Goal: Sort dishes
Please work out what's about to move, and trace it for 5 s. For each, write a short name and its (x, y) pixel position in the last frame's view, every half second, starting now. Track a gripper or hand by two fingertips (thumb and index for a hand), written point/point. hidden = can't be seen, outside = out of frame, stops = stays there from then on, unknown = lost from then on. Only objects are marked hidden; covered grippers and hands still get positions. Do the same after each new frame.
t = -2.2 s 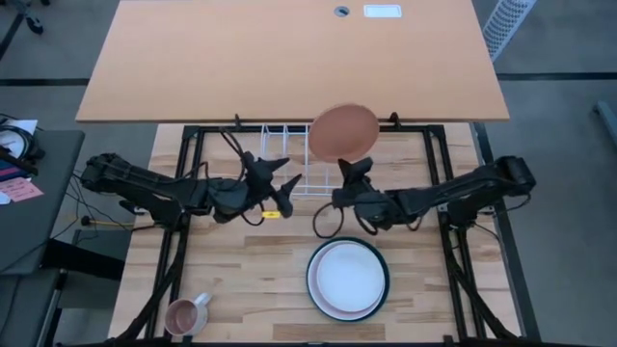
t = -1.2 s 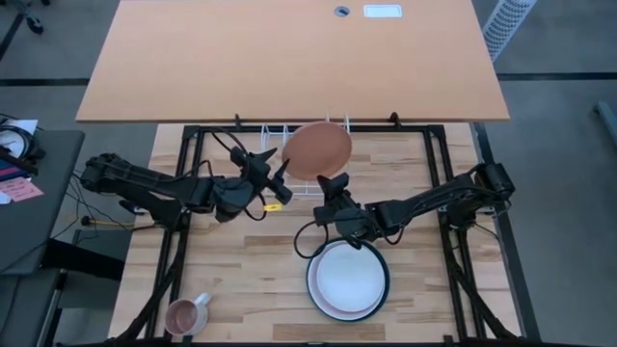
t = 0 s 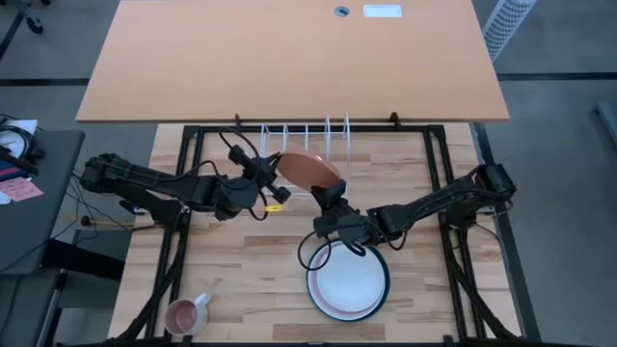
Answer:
terracotta plate: (308, 171) (298, 161) (287, 167) (281, 166) (277, 161) (265, 175) (243, 218) (228, 246) (244, 218) (262, 205) (275, 187)
robot's left gripper: (280, 153)/(280, 153) (267, 143)/(267, 143) (253, 145)/(253, 145) (243, 145)/(243, 145) (237, 143)/(237, 143) (244, 148)/(244, 149) (277, 193)/(277, 193) (243, 200)/(243, 201) (265, 179)/(264, 180) (282, 168)/(281, 169) (288, 153)/(288, 153)
robot's right gripper: (312, 191)/(312, 188) (315, 210)/(316, 206) (364, 210)/(367, 204) (379, 205)/(382, 198) (374, 204)/(376, 197) (373, 203)/(375, 196) (373, 203)/(375, 197) (375, 209)/(377, 202) stops

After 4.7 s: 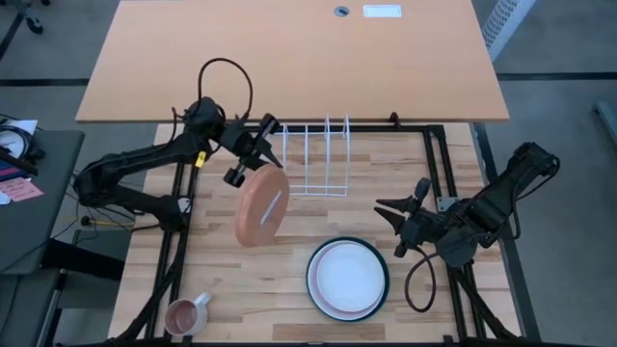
terracotta plate: (262, 205) (283, 174) (295, 168) (296, 131) (298, 105) (302, 125) (303, 142) (293, 146) (293, 150) (296, 152) (298, 151)
robot's left gripper: (282, 168)/(281, 169) (294, 145)/(294, 146) (298, 143)/(298, 143) (299, 139)/(299, 140) (263, 85)/(264, 85) (261, 108)/(261, 108) (270, 127)/(271, 128) (256, 132)/(257, 133) (261, 137)/(261, 137) (266, 139)/(267, 140) (266, 140)/(266, 140)
robot's right gripper: (375, 208)/(377, 202) (375, 208)/(377, 202) (375, 208)/(377, 202) (375, 208)/(377, 202) (375, 208)/(377, 202) (366, 187)/(370, 181) (330, 187)/(340, 172) (318, 170)/(331, 155) (321, 154)/(329, 145) (319, 152)/(325, 146) (323, 147)/(324, 147)

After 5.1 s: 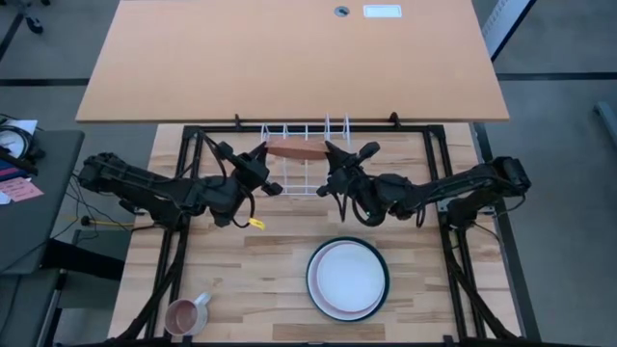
terracotta plate: (298, 150) (299, 156) (300, 138) (286, 115) (273, 103) (263, 108) (268, 112) (283, 116) (294, 124) (303, 120) (301, 128)
robot's left gripper: (266, 140)/(267, 141) (266, 144)/(278, 155) (246, 148)/(262, 163) (224, 148)/(239, 161) (203, 133)/(221, 144) (220, 137)/(235, 150) (242, 141)/(255, 154) (240, 140)/(257, 154) (243, 153)/(260, 168) (251, 145)/(270, 159) (257, 112)/(276, 126)
robot's right gripper: (323, 148)/(323, 147) (323, 146)/(323, 146) (322, 129)/(322, 128) (311, 103)/(311, 103) (298, 68)/(298, 68) (300, 79)/(300, 79) (294, 78)/(294, 78) (294, 99)/(294, 99) (306, 96)/(306, 96) (328, 92)/(328, 91) (324, 104)/(324, 104)

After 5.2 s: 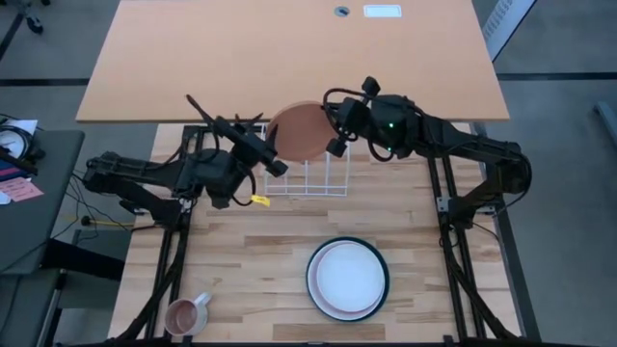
terracotta plate: (301, 131) (302, 132) (302, 130) (299, 124) (289, 118) (276, 115) (266, 115) (270, 129) (273, 141) stops
hand on the left: outside outside outside outside outside outside (164, 341)/(167, 329) (189, 331)/(187, 315) (210, 322)/(205, 304) (219, 315)/(219, 299) (227, 306)/(231, 292)
robot's left gripper: (264, 113)/(277, 124) (272, 117)/(273, 118) (273, 113)/(275, 115) (275, 106)/(275, 106) (292, 106)/(292, 106) (264, 104)/(264, 104) (261, 106)/(261, 106) (266, 116)/(266, 116) (273, 119)/(273, 119) stops
robot's right gripper: (323, 106)/(323, 105) (322, 108)/(323, 108) (323, 107)/(323, 106) (332, 115)/(337, 106) (385, 150)/(395, 133) (386, 187)/(393, 171) (382, 179)/(389, 164) (381, 180)/(388, 164) (380, 172)/(388, 157) stops

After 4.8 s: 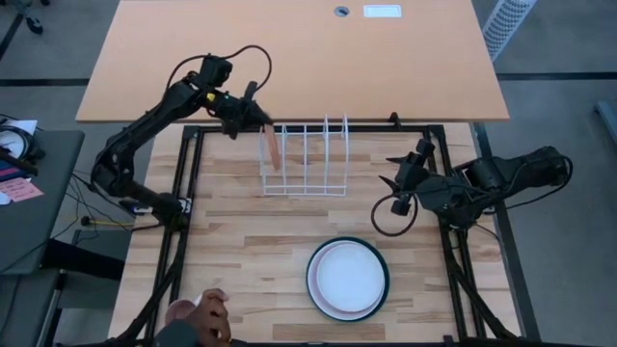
terracotta plate: (272, 146) (273, 146) (272, 150) (271, 153) (271, 157) stops
hand on the left: (224, 310)/(228, 296) (231, 299)/(236, 287) (233, 298)/(236, 286) (233, 300)/(235, 283) (234, 301)/(237, 282) (234, 302)/(237, 288) (230, 304)/(233, 291) (223, 307)/(226, 294) (217, 307)/(220, 295) (210, 308)/(214, 297) outside
robot's left gripper: (273, 125)/(273, 125) (275, 125)/(275, 125) (272, 129)/(272, 129) (274, 133)/(274, 133) (278, 140)/(277, 140) (280, 143)/(279, 144) (280, 141)/(277, 144) (279, 141)/(276, 145) (277, 139)/(273, 143) (279, 134)/(275, 138) (275, 114)/(275, 119)

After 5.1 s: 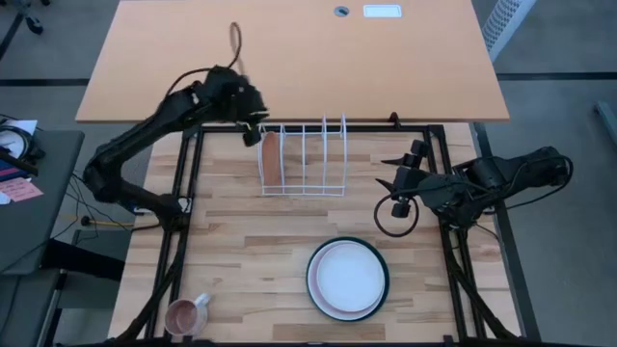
robot's left gripper: (267, 111)/(268, 115) (233, 134)/(234, 136) (246, 152)/(246, 152) (251, 159)/(251, 159) (254, 159)/(255, 159) (261, 152)/(261, 152) (260, 155)/(261, 155) (260, 158)/(260, 158) (265, 159)/(265, 160) (268, 157)/(268, 157) (265, 154)/(265, 155)

